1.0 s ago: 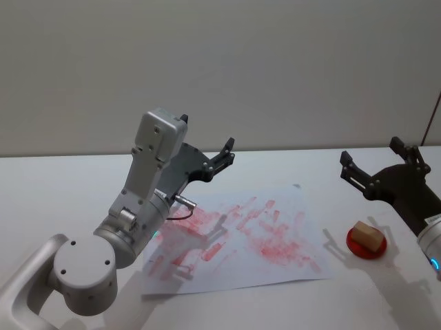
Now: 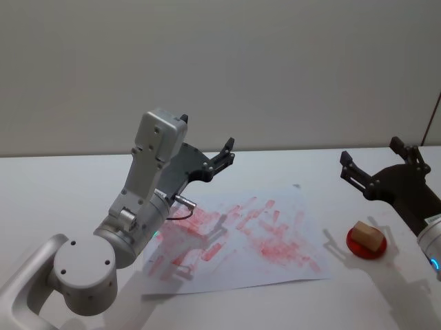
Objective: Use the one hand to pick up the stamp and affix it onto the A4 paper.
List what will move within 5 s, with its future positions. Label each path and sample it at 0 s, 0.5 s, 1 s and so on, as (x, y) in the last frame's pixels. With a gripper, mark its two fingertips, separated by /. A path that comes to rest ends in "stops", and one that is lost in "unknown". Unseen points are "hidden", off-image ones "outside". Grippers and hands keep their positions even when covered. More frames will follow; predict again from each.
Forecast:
wooden stamp block: (367, 237) (367, 237) (367, 237) (367, 237) (367, 237) (367, 237) (367, 237) (367, 237) (368, 237) (363, 219) (335, 195)
robot's right gripper: (344, 158)/(391, 143) (347, 172)/(393, 158) (364, 205)/(412, 192) (364, 220)/(410, 207) (357, 230)/(401, 217) (348, 234)/(390, 221) (343, 235)/(383, 222) (349, 232)/(373, 225) (356, 231)/(366, 228) (355, 215)/(365, 211) (327, 184)/(336, 180)

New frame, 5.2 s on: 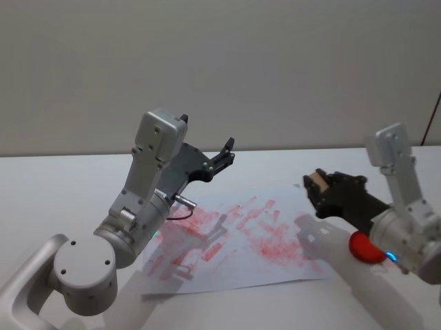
wooden stamp block: (320, 187) (285, 208) (277, 229) (278, 225) (289, 190) (328, 177) (352, 195) (371, 220) (376, 234) stops
robot's right gripper: (308, 181)/(317, 176) (271, 204)/(279, 199) (264, 229)/(271, 224) (265, 226)/(272, 220) (275, 185)/(282, 179) (314, 164)/(323, 159) (353, 198)/(363, 195) (368, 220)/(377, 216) (365, 226)/(375, 222) (353, 232)/(383, 220) (348, 235)/(388, 219)

